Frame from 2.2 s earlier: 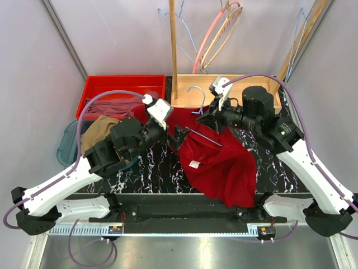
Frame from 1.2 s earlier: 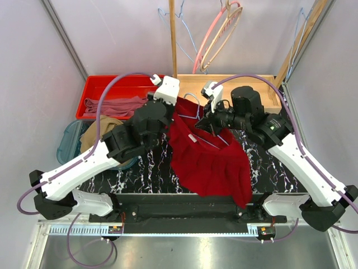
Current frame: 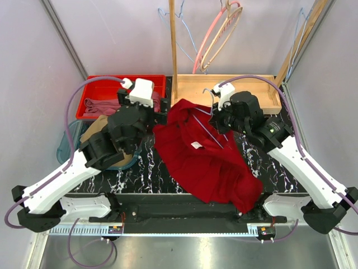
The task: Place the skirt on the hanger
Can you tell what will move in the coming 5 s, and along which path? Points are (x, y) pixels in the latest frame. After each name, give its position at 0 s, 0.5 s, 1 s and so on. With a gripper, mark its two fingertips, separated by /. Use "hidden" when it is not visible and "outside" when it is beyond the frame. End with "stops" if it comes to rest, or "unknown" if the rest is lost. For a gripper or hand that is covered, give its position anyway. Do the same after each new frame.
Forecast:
red skirt: (205, 155) (232, 137) (252, 109) (260, 74) (262, 73) (264, 70) (265, 60) (264, 57) (263, 67) (267, 70) (265, 68)
light blue wire hanger: (210, 120) (243, 99) (266, 68) (275, 34) (277, 32) (279, 29) (280, 18) (279, 15) (280, 25) (282, 28) (282, 28)
robot's left gripper: (139, 97)/(165, 102) (138, 102)/(163, 107) (140, 107)/(165, 113) (145, 112)/(168, 118) (151, 116)/(173, 122) (156, 118)/(177, 126) (158, 119)/(180, 127) (160, 121)/(181, 129) (160, 121)/(181, 129) (158, 120)/(180, 127) (141, 114)/(163, 115)
robot's right gripper: (211, 121)/(211, 121) (247, 110)/(247, 110) (266, 65)/(266, 65) (277, 34)/(277, 34) (280, 32)/(280, 32) (277, 34)/(277, 34) (285, 14)/(285, 14) (277, 16)/(277, 16) (279, 18)/(283, 19) outside/(317, 7) (284, 38)/(307, 41)

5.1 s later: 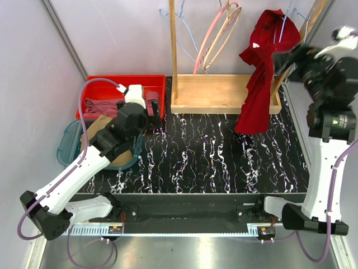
tan skirt: (105, 139) (107, 142) (108, 143) (110, 143) (117, 118) (148, 125) (177, 137) (189, 144) (188, 143) (187, 140) (185, 137)
robot's left gripper: (137, 114)/(159, 114) (104, 132)/(122, 122) (96, 142)/(112, 130) (108, 136)/(108, 136) (107, 108)/(107, 108) (131, 101)/(131, 101) (186, 133)/(186, 133) (172, 122)/(191, 123) (160, 161)/(178, 160) (169, 165)/(178, 164) (170, 117)/(170, 117)
robot's right gripper: (274, 53)/(294, 56) (217, 108)/(232, 108) (201, 126)/(215, 126) (201, 125)/(215, 125) (202, 124)/(215, 124) (206, 121)/(220, 120) (212, 129)/(226, 129) (222, 130)/(238, 132) (215, 130)/(230, 132) (215, 128)/(230, 130) (214, 121)/(230, 122)

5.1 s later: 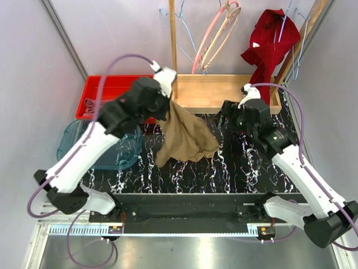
tan skirt: (185, 136) (174, 162) (173, 184) (173, 186) (175, 185) (179, 184) (185, 182) (190, 181) (191, 181) (191, 180) (189, 154)
robot's left gripper: (168, 107)/(168, 107) (170, 145)/(170, 145) (185, 208)/(185, 208) (186, 214)/(186, 214) (185, 205)/(185, 205) (187, 192)/(187, 192) (189, 198)/(189, 198) (187, 201)/(187, 201) (187, 201)/(187, 201) (182, 191)/(182, 191) (157, 149)/(157, 149)
robot's right gripper: (214, 118)/(230, 119) (210, 114)/(225, 114) (191, 130)/(202, 128) (164, 151)/(173, 146) (182, 159)/(183, 159) (219, 153)/(221, 153) (185, 120)/(197, 116) (169, 152)/(179, 145) (167, 162)/(175, 154) (181, 152)/(181, 152) (213, 105)/(213, 105)

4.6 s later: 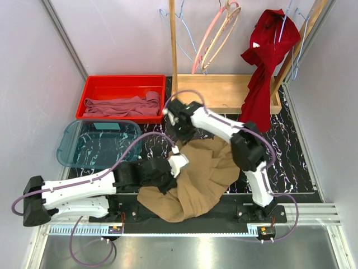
tan skirt: (191, 179) (188, 146) (198, 150) (198, 154) (195, 157) (195, 157) (197, 153) (190, 157) stops
robot's left gripper: (176, 184)/(176, 184) (155, 140)/(155, 140) (159, 118)/(159, 118) (163, 157)/(176, 164) (154, 145)/(174, 152) (173, 163)/(183, 164) (171, 141)/(171, 141) (171, 176)/(171, 176) (160, 164)/(178, 170) (162, 153)/(174, 155) (176, 163)/(177, 164)
robot's right gripper: (185, 144)/(185, 144) (218, 102)/(218, 102) (233, 122)/(233, 122) (232, 153)/(232, 153) (231, 151)/(231, 151) (232, 153)/(232, 153) (236, 145)/(236, 145) (232, 160)/(232, 160) (229, 153)/(238, 159) (220, 144)/(221, 145) (216, 154)/(216, 154)

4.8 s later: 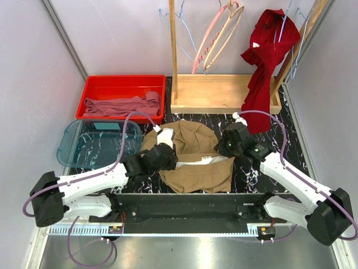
light blue wire hanger: (182, 35) (182, 35) (182, 35) (182, 35) (182, 35) (184, 34) (185, 34) (185, 36) (186, 36) (188, 35) (195, 43)
robot's left gripper: (174, 158)/(177, 158) (175, 168)/(176, 168) (174, 176)/(175, 176) (170, 161)/(185, 166) (162, 156)/(179, 162) (160, 158)/(178, 163) (160, 159)/(177, 164) stops
robot's right gripper: (215, 149)/(215, 149) (218, 161)/(218, 161) (217, 159)/(224, 161) (209, 88)/(222, 90) (196, 49)/(210, 47) (177, 51)/(187, 50) (202, 52)/(218, 53) (191, 52)/(208, 50) (180, 46)/(195, 44) (190, 45)/(190, 45) (198, 34)/(198, 34)

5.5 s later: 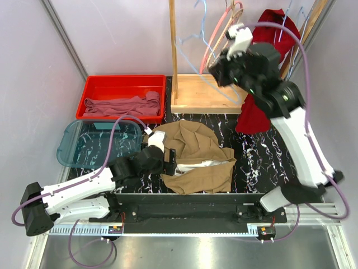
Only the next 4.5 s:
light blue wire hanger: (206, 59) (214, 134) (219, 148) (223, 150) (221, 153) (212, 152) (206, 151) (203, 152) stops
robot's left gripper: (157, 159)/(176, 164) (156, 160)/(173, 164) (171, 164)/(183, 167) (176, 167)/(178, 167) (165, 154)/(165, 154) (164, 141)/(164, 141) (167, 144)/(167, 144) (168, 148)/(168, 148) (168, 149)/(168, 149) (169, 144)/(169, 144)
robot's right gripper: (211, 69)/(211, 69) (221, 142)/(221, 142) (228, 156)/(228, 156) (232, 158)/(232, 158) (232, 160)/(232, 160) (221, 157)/(221, 157) (215, 156)/(215, 156) (210, 156)/(210, 156) stops

